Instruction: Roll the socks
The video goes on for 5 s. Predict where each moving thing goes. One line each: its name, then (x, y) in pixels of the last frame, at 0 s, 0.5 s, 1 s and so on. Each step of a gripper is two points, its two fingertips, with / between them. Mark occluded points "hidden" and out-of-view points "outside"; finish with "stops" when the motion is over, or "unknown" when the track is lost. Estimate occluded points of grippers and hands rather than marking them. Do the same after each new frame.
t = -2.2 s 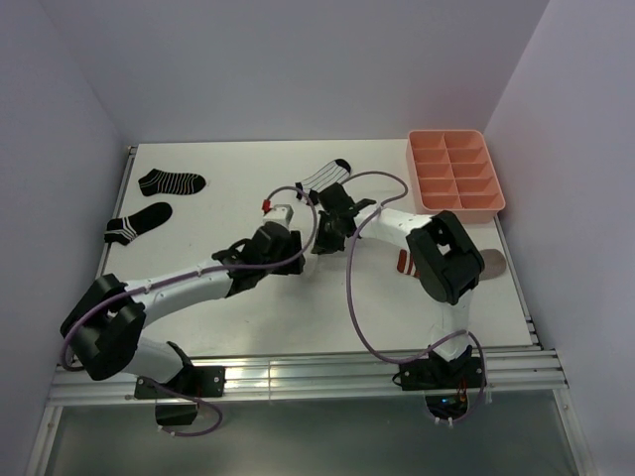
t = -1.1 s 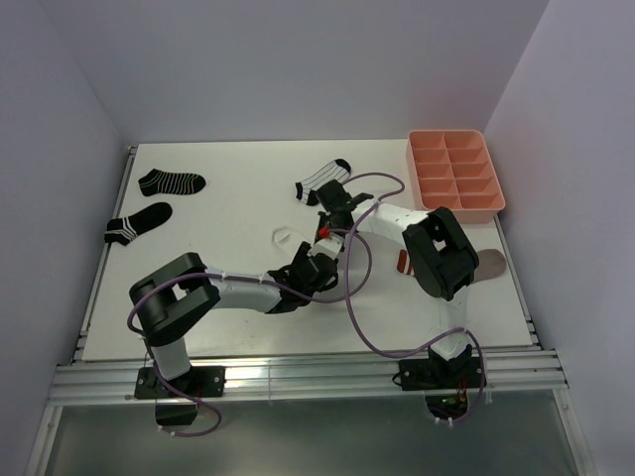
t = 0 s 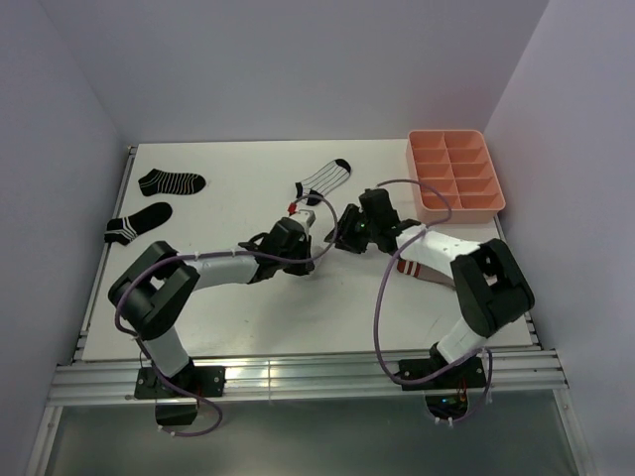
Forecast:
robot's left gripper: (312, 267)/(312, 267) (311, 267)/(311, 267) (313, 269)/(313, 269) (313, 269)/(313, 269) (302, 269)/(313, 265) (294, 256)/(311, 260) (307, 265)/(323, 276) (305, 262)/(320, 273) (307, 267)/(315, 272) (310, 272)/(310, 272) (308, 274)/(308, 274)
robot's right gripper: (325, 239)/(335, 245) (324, 253)/(335, 261) (316, 250)/(326, 259) (320, 253)/(320, 253) (322, 253)/(322, 253) (322, 253)/(322, 253) (321, 254)/(321, 254) (320, 254)/(320, 254) (318, 254)/(318, 254) (315, 250)/(323, 253) (321, 240)/(333, 248)

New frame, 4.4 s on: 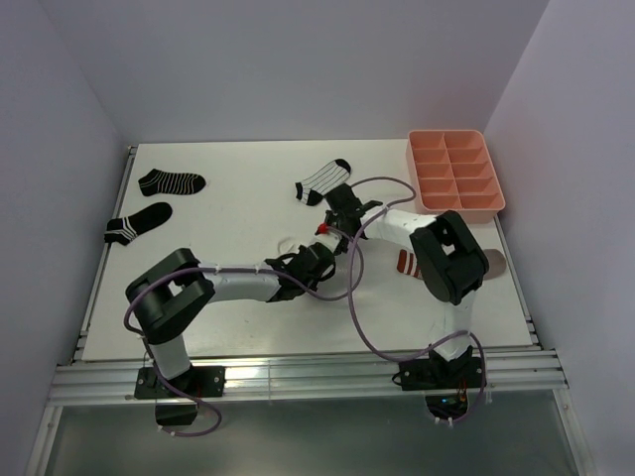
robot's left gripper: (310, 271)/(310, 271) (307, 272)/(307, 272) (307, 274)/(307, 274) (306, 273)/(306, 273) (304, 274)/(307, 272) (283, 268)/(300, 266) (297, 255)/(315, 262) (300, 262)/(317, 271) (307, 266)/(312, 269) stops
robot's right gripper: (315, 251)/(320, 254) (319, 235)/(332, 243) (320, 253)/(333, 263) (312, 256)/(320, 262) (314, 258)/(314, 258) (320, 254)/(320, 254) (320, 254)/(320, 254) (318, 255)/(318, 255) (317, 255)/(317, 255) (314, 248)/(321, 252) (319, 241)/(331, 249)

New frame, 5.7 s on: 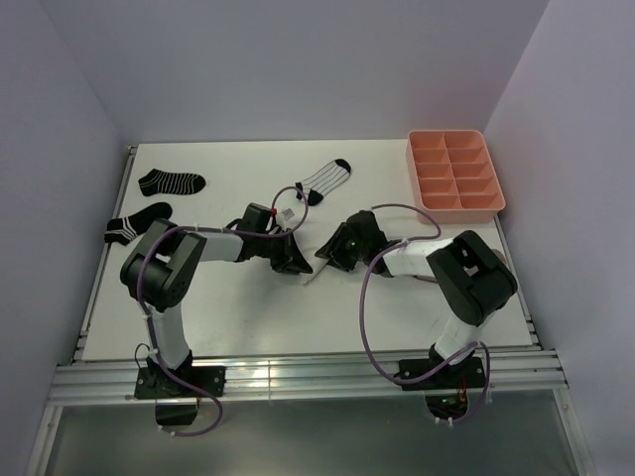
plain white sock: (314, 266) (313, 264) (312, 262) hidden (312, 259) (312, 261) (315, 263) (319, 266) (320, 267) (321, 267) (334, 250)
robot's left gripper: (310, 272)/(311, 272) (302, 271)/(309, 268) (288, 259)/(306, 264) (298, 262)/(314, 271) (305, 264)/(309, 267) (306, 272)/(307, 272) (307, 270)/(307, 270) (317, 272)/(317, 272) (320, 273)/(320, 273) (309, 276)/(320, 271) (281, 252)/(298, 249)
robot's right gripper: (317, 254)/(325, 260) (319, 254)/(319, 254) (319, 252)/(319, 253) (318, 253)/(320, 254) (317, 254)/(319, 254) (313, 243)/(331, 253) (324, 246)/(340, 258) (317, 254)/(330, 265) (320, 257)/(324, 260) (324, 253)/(329, 255) (333, 243)/(339, 245)

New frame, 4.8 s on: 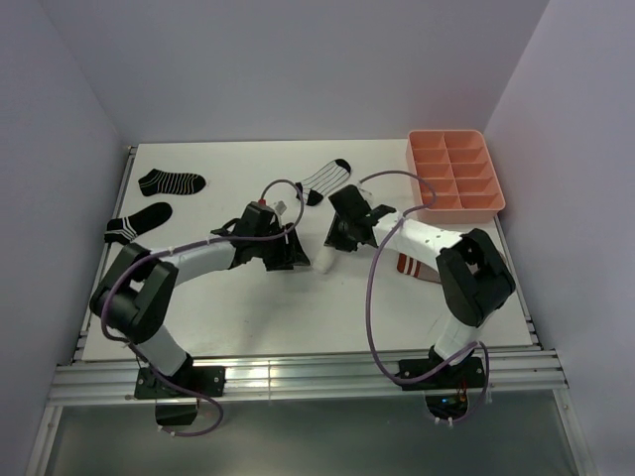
plain white sock: (323, 259) (346, 240) (417, 191) (457, 189) (480, 194) (477, 198) (477, 202) (478, 203) stops
robot's left gripper: (293, 267)/(309, 263) (248, 228)/(272, 223) (167, 225)/(202, 208) (160, 249)/(195, 232) (163, 247)/(197, 231) stops
robot's right gripper: (328, 243)/(334, 246) (351, 227)/(357, 229) (440, 174)/(444, 180) (479, 178)/(483, 183) (491, 189)/(494, 194) (485, 197)/(488, 202) (482, 203)/(485, 207) (480, 192)/(489, 208) (479, 192)/(490, 210) (489, 178)/(499, 195) (484, 190)/(492, 207)

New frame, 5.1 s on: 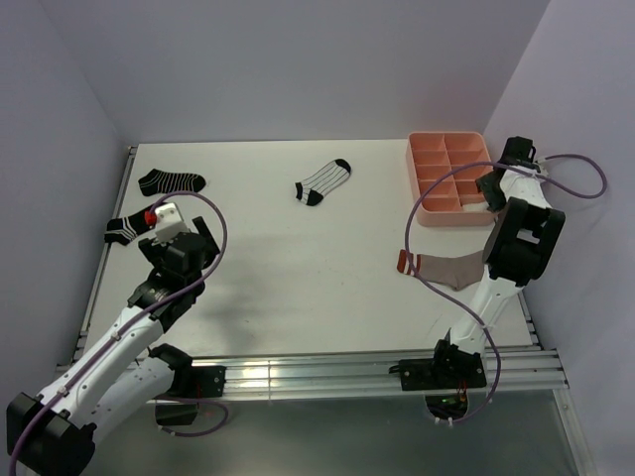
white sock with black stripes: (322, 182) (322, 182) (322, 182) (322, 182) (322, 182) (322, 182) (310, 207) (306, 232) (305, 238) (308, 250) (314, 253)
robot's left gripper: (167, 248)/(201, 234) (167, 248)/(201, 234) (181, 245)/(214, 234) (237, 217)/(267, 208) (286, 197)/(302, 190) (296, 198)/(304, 194) (289, 225)/(289, 225) (268, 262)/(283, 253) (230, 263)/(255, 247) (208, 264)/(236, 248) (195, 253)/(226, 239)
robot's right gripper: (482, 193)/(490, 209) (486, 185)/(495, 201) (473, 131)/(490, 151) (387, 183)/(409, 192) (387, 207)/(409, 214) (387, 218)/(409, 224) (385, 228)/(405, 234) (345, 247)/(365, 248) (305, 222)/(322, 219) (312, 244)/(328, 241) (294, 255)/(311, 247)

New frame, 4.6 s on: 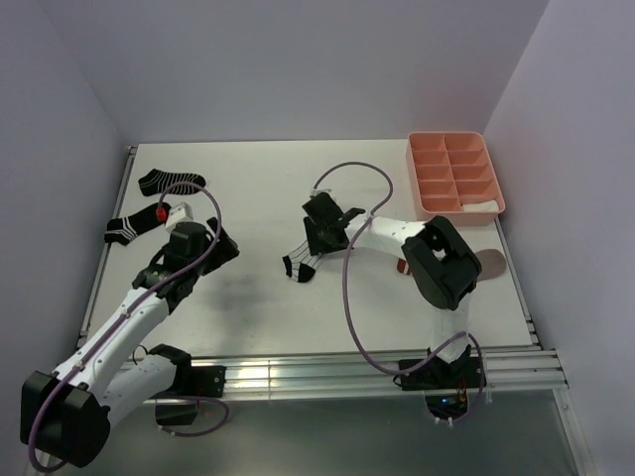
white sock with black stripes: (310, 254) (315, 253) (316, 253) (316, 253) (308, 256) (302, 259) stops
robot's left gripper: (205, 260)/(234, 244) (193, 251)/(224, 237) (191, 251)/(222, 236) (191, 250)/(222, 236) (191, 250)/(222, 236) (197, 252)/(227, 239) (211, 261)/(238, 250) (233, 275)/(254, 267) (257, 278)/(271, 272) (273, 273)/(281, 267) (281, 271)/(281, 270)
robot's right gripper: (314, 250)/(331, 247) (287, 268)/(304, 257) (288, 285)/(301, 272) (287, 274)/(296, 266) (293, 270)/(293, 270) (279, 283)/(279, 283) (282, 278)/(282, 278) (285, 279)/(285, 279) stops

